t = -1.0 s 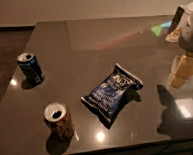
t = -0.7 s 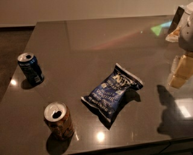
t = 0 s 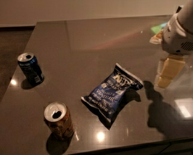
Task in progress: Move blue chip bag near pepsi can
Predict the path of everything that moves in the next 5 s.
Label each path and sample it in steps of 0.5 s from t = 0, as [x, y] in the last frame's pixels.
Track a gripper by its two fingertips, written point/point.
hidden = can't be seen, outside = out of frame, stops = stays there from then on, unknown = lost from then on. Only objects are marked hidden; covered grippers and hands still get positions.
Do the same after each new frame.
blue chip bag: [112, 91] [112, 91] [112, 91] [110, 92] [110, 96] [107, 89] [99, 79] [86, 75] [74, 74] [68, 76] [63, 78]
robot gripper: [150, 41]/[157, 90] [136, 51]/[148, 96] [126, 61]/[142, 102] [123, 70]/[133, 98] [122, 80]/[126, 87] [119, 75]/[122, 80] [112, 67]/[115, 72] [99, 63]/[101, 68] [87, 62]/[89, 67] [81, 63]/[83, 68] [75, 65]/[77, 69]

